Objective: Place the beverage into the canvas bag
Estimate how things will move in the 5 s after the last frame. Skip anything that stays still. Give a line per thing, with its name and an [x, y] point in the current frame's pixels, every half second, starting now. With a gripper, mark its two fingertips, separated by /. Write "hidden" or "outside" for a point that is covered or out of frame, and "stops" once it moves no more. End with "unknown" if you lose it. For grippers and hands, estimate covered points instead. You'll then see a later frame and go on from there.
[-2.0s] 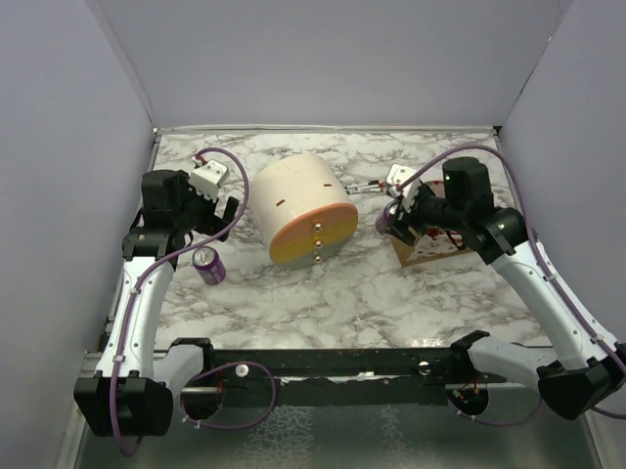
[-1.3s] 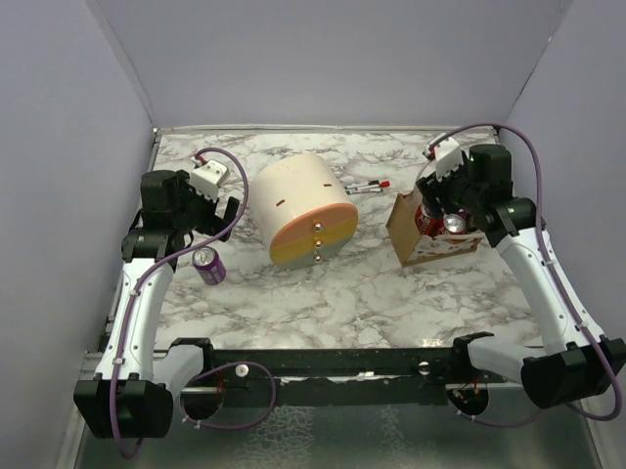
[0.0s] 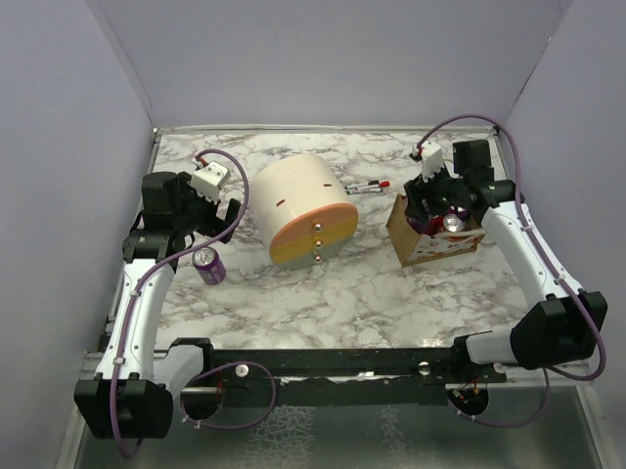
robot's left gripper: [207, 202]/[239, 220] [208, 202]/[240, 220] [209, 202]/[241, 220] [210, 203]/[241, 221] [210, 203]/[241, 221] [211, 205]/[242, 223] [212, 206]/[243, 224] [217, 205]/[246, 226] [221, 208]/[248, 230] [225, 209]/[251, 232] [227, 209]/[253, 232]
robot's right gripper: [406, 211]/[424, 197] [402, 211]/[419, 197] [399, 208]/[416, 195] [397, 208]/[413, 195] [404, 208]/[417, 191] [403, 214]/[408, 194] [409, 213]/[410, 192] [412, 216]/[409, 194] [413, 217]/[408, 195] [410, 223]/[405, 201] [408, 224]/[404, 203]

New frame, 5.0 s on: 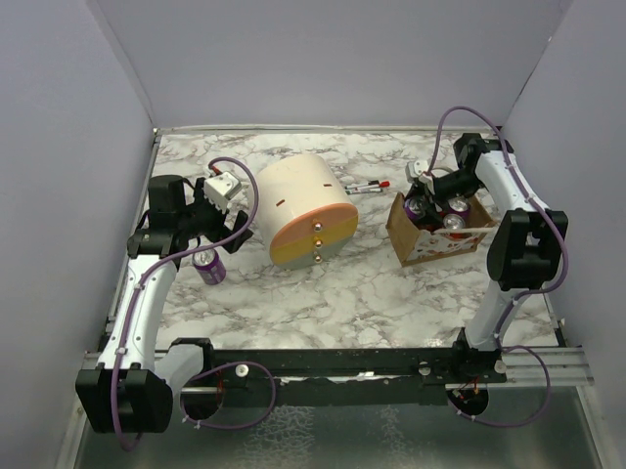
purple soda can: [415, 210] [415, 216] hidden hidden hidden [414, 224] stops
purple soda can: [208, 266] [208, 266] [208, 266] [208, 266] [208, 266] [208, 266] [208, 266] [208, 266] [208, 266] [212, 269] [220, 274]
robot's left gripper: [227, 209]/[253, 232] [228, 208]/[254, 232] [229, 210]/[254, 234] [229, 209]/[254, 233] [228, 211]/[254, 235] [227, 211]/[253, 235] [197, 210]/[231, 228] [191, 237]/[222, 254] [197, 249]/[222, 265] [201, 254]/[220, 266] [210, 257]/[225, 277]
robot's right gripper: [408, 224]/[404, 203] [407, 232]/[404, 212] [402, 235]/[399, 215] [402, 234]/[400, 213] [404, 232]/[402, 204] [407, 225]/[407, 196] [407, 214]/[413, 183] [403, 228]/[415, 194] [398, 228]/[412, 196] stops

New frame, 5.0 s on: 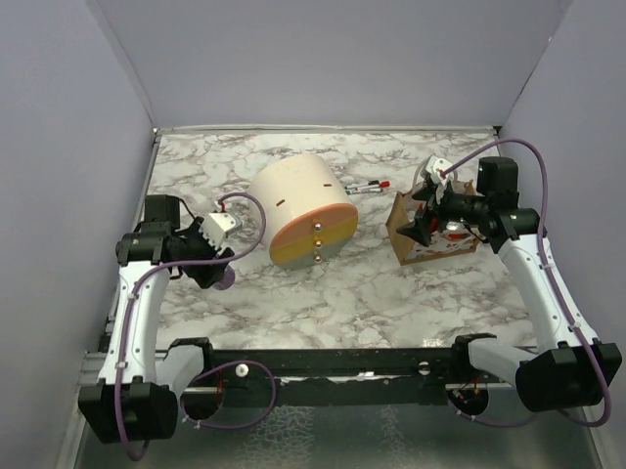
purple soda can: [219, 274] [244, 284] [278, 294] [331, 301] [360, 306] stops
robot's left gripper: [208, 256]/[224, 276] [227, 262]/[236, 288] [274, 274]/[273, 302] [339, 288]/[329, 314] [366, 291]/[355, 315] [370, 292]/[359, 314] [373, 292]/[363, 316] [371, 272]/[358, 309] [310, 195]/[319, 236] [243, 150]/[276, 179] [216, 153]/[253, 173]
robot's right gripper: [397, 228]/[412, 196] [398, 228]/[414, 196] [397, 236]/[412, 206] [398, 237]/[414, 207] [403, 231]/[423, 203] [404, 230]/[424, 203] [404, 232]/[424, 204] [403, 234]/[422, 206] [385, 253]/[394, 217] [383, 298]/[379, 259] [379, 314]/[373, 277]

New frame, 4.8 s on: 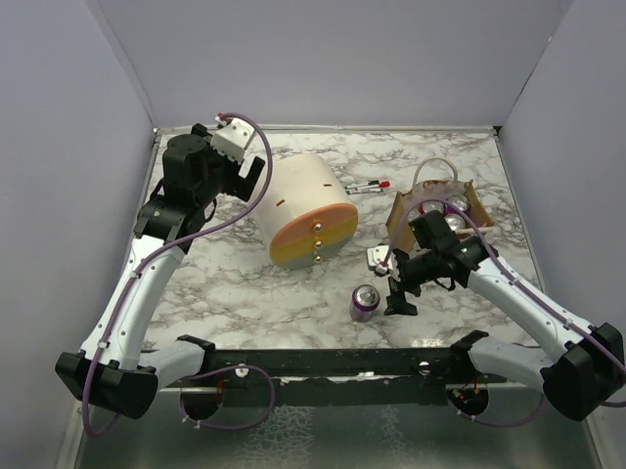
purple soda can: [364, 303] [363, 304] [361, 293] [366, 265] [400, 219] [430, 209] [428, 215] [425, 221] stops
robot's right gripper: [384, 312]/[378, 275] [368, 316]/[360, 281] [364, 313]/[358, 288] [360, 275]/[360, 246] [400, 215]/[417, 192] [422, 207]/[444, 189] [416, 220]/[436, 203] [417, 223]/[436, 207] [413, 220]/[431, 204] stops

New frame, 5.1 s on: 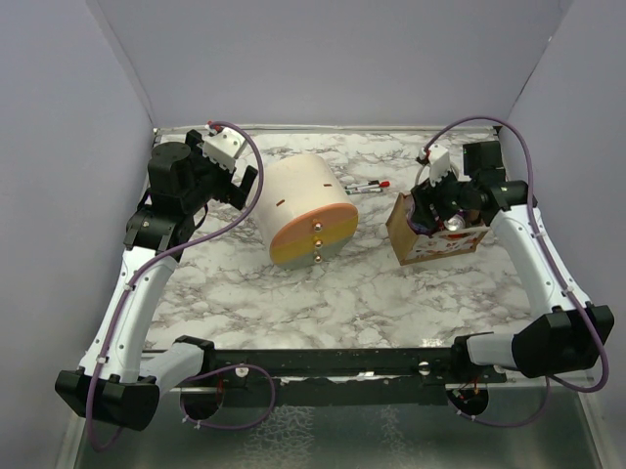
purple soda can: [421, 219] [423, 222] [423, 220] [428, 216] [424, 210] [417, 203] [414, 200] [416, 207] [425, 222] stops
robot's left gripper: [217, 155]/[252, 178] [217, 155]/[253, 179] [218, 155]/[253, 179] [228, 162]/[260, 186] [230, 163]/[261, 188] [230, 163]/[261, 188] [230, 162]/[261, 188] [229, 163]/[261, 189] [231, 164]/[262, 190] [237, 165]/[266, 191] [238, 165]/[267, 191]
robot's right gripper: [412, 217]/[430, 202] [413, 221]/[429, 206] [412, 217]/[429, 202] [421, 207]/[442, 194] [422, 209]/[443, 195] [408, 194]/[426, 180] [403, 196]/[420, 182] [405, 201]/[422, 186] [416, 218]/[433, 202] [415, 225]/[431, 209] [415, 224]/[432, 208]

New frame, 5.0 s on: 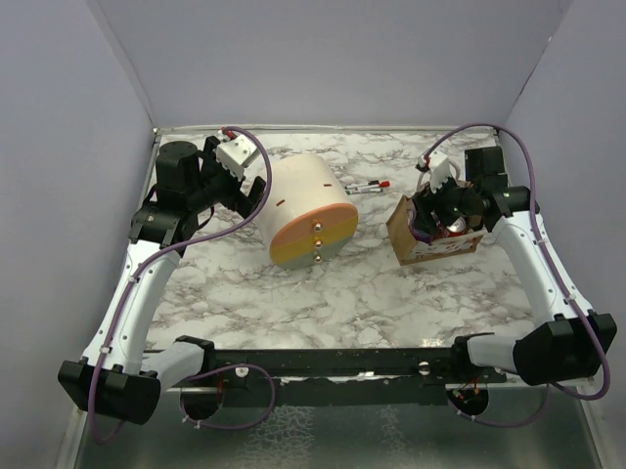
purple soda can: [424, 225] [429, 226] [431, 225] [432, 224] [442, 230] [434, 228] [431, 232] hidden hidden hidden hidden
robot's left gripper: [238, 165]/[267, 191] [239, 166]/[267, 193] [234, 162]/[260, 189] [232, 169]/[258, 197] [234, 185]/[259, 213] [235, 184]/[260, 211] [236, 179]/[261, 205] [233, 157]/[261, 184] [232, 144]/[262, 172] stops
robot's right gripper: [415, 224]/[432, 208] [422, 221]/[441, 207] [424, 209]/[442, 192] [427, 219]/[445, 201] [432, 233]/[450, 216] [424, 225]/[442, 209] [417, 233]/[433, 217] [414, 238]/[431, 222] [414, 239]/[430, 224] stops

